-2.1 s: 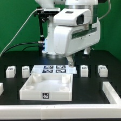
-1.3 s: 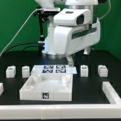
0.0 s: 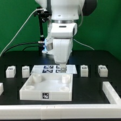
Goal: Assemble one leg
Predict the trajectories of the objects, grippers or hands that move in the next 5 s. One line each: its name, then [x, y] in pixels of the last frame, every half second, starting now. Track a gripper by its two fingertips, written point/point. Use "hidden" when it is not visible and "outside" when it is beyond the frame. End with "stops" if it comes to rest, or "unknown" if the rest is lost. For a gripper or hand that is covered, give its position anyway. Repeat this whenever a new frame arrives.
white square tabletop: [48, 87] [48, 87] [48, 87] [49, 87] [49, 87] [65, 90] [83, 94] stops
gripper: [64, 70]/[67, 64] [53, 74]/[54, 68] [54, 82]/[55, 75] [54, 80]/[55, 77] [55, 79]/[55, 78] [65, 80]/[65, 79] [82, 85]/[82, 84] [82, 87]/[81, 84] [82, 90]/[80, 82] [86, 76]/[86, 70] [85, 73]/[88, 68]

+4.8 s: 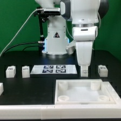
white table leg with tags: [103, 71] [103, 71] [103, 71] [103, 71] [103, 71] [103, 71] [103, 71] [103, 71] [103, 71] [102, 68] [101, 61]
gripper: [86, 73]/[86, 68] [76, 75]/[89, 70] [90, 72]/[107, 70] [92, 71]/[109, 70] [93, 71]/[110, 71] [94, 72]/[110, 70] [94, 75]/[110, 73] [98, 74]/[113, 72] [95, 72]/[111, 71] [99, 72]/[106, 71] [97, 65]/[104, 65]

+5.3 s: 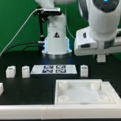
white table leg with tags: [101, 57] [100, 58] [99, 56] [100, 58] [101, 60] [101, 68] [99, 72] [101, 78] [101, 80] [102, 81] [104, 84]
gripper: [98, 57]/[105, 56] [97, 60]/[105, 59] [95, 59]/[103, 57] [94, 58]/[102, 57] [96, 62]/[105, 61] [96, 70]/[106, 68] [93, 73]/[103, 71] [96, 79]/[106, 78] [96, 82]/[106, 81] [98, 83]/[108, 81] [99, 87]/[109, 86]

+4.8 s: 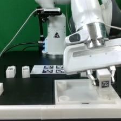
white square tabletop: [83, 94] [83, 94] [82, 93] [82, 93] [82, 93] [82, 93] [82, 93] [82, 93] [81, 93] [80, 93] [80, 93]
white table leg with tags: [104, 84] [103, 86] [102, 86] [104, 86] [105, 86] [105, 86] [105, 86] [105, 86] [102, 86] [99, 86] [98, 86]
gripper: [99, 85]/[109, 84] [98, 88]/[108, 86] [98, 89]/[107, 87] [91, 90]/[113, 86] [91, 83]/[114, 79] [95, 84]/[116, 79] [87, 77]/[109, 73] [89, 76]/[112, 74] [88, 81]/[111, 82] [90, 81]/[110, 81] [91, 82]/[101, 81]

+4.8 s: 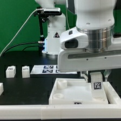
white square tabletop: [79, 93] [80, 93] [82, 92] [83, 91] [83, 91] [83, 91] [83, 91] [83, 91] [83, 91] [82, 89] [82, 91]
white table leg with tags: [97, 86] [100, 85] [102, 85] [104, 84] [103, 85] stops
gripper: [91, 82]/[101, 81] [92, 81]/[102, 81] [101, 79]/[110, 82] [104, 78]/[111, 82] [102, 76]/[117, 86] [95, 80]/[119, 81] [95, 80]/[117, 77] [99, 80]/[112, 78] [98, 80]/[109, 80] [102, 78]/[110, 82] [102, 78]/[108, 82]

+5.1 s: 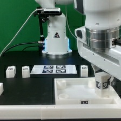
white square tabletop: [82, 92] [82, 92] [82, 92] [82, 92] [82, 92] [83, 92] [83, 91] [83, 90] [83, 93] stops
white table leg with tags: [102, 85] [103, 85] [103, 85] [103, 85] [103, 85] [103, 85] [104, 85] [105, 85] [103, 87] stops
gripper: [101, 77]/[110, 83] [95, 77]/[118, 80] [92, 78]/[114, 75] [93, 80]/[113, 74] [99, 78]/[108, 76] [99, 77]/[109, 77] [100, 75]/[110, 78] [104, 75]/[110, 80] [100, 74]/[114, 81] [96, 76]/[120, 78] [95, 80]/[115, 75]

